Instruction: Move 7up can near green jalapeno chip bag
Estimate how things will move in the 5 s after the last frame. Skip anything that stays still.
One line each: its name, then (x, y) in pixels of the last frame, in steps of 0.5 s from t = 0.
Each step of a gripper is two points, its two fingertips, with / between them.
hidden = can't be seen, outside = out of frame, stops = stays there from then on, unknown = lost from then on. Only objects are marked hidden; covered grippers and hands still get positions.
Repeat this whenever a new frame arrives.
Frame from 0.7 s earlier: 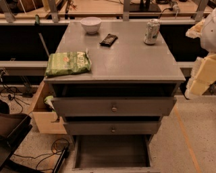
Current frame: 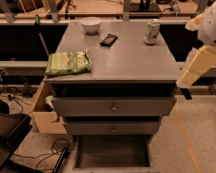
robot gripper with yellow fingers: (180, 84)/(186, 26) (172, 73)/(188, 21) (163, 62)/(189, 16) (157, 54)/(190, 12) (155, 51)/(191, 10) (147, 43)/(184, 12) (145, 37)/(180, 13) (144, 32)/(178, 12) (144, 28)/(175, 13) (144, 25)/(173, 15) (144, 25)/(168, 17)

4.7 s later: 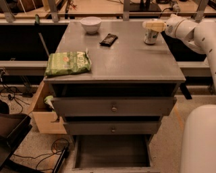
silver and green 7up can: (152, 32) (152, 32) (152, 32) (151, 31) (151, 29) (151, 25) (152, 21) (147, 24) (131, 39) (116, 51) (108, 55)
robot gripper with yellow fingers: (144, 25)/(172, 15) (144, 25)/(166, 18) (145, 26)/(160, 20) (144, 26)/(155, 22) (144, 24)/(154, 20) (143, 21)/(154, 15) (144, 17)/(156, 10) (139, 19)/(150, 11) (123, 35)/(131, 26) (109, 48)/(115, 38) (100, 54)/(106, 43)

